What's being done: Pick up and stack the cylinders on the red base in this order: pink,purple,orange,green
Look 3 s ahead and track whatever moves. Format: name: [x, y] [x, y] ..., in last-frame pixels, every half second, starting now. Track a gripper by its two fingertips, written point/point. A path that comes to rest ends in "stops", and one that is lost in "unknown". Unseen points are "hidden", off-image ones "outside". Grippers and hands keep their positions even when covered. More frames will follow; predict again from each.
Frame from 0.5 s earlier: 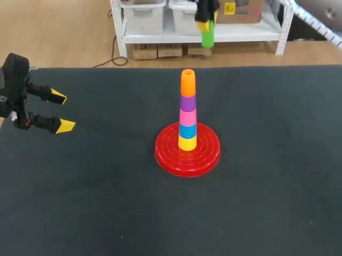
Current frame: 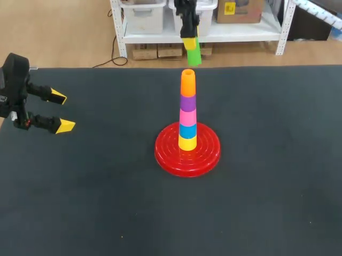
green cylinder: [193, 52] [188, 61] [186, 65] [189, 61] [188, 60] [188, 62] [189, 65]
robot's right gripper: [191, 53]/[192, 47] [187, 64]/[188, 57] [184, 66]/[185, 58] [189, 66]/[190, 57] [187, 63]/[188, 55] [187, 65]/[188, 57] [187, 66]/[188, 59]

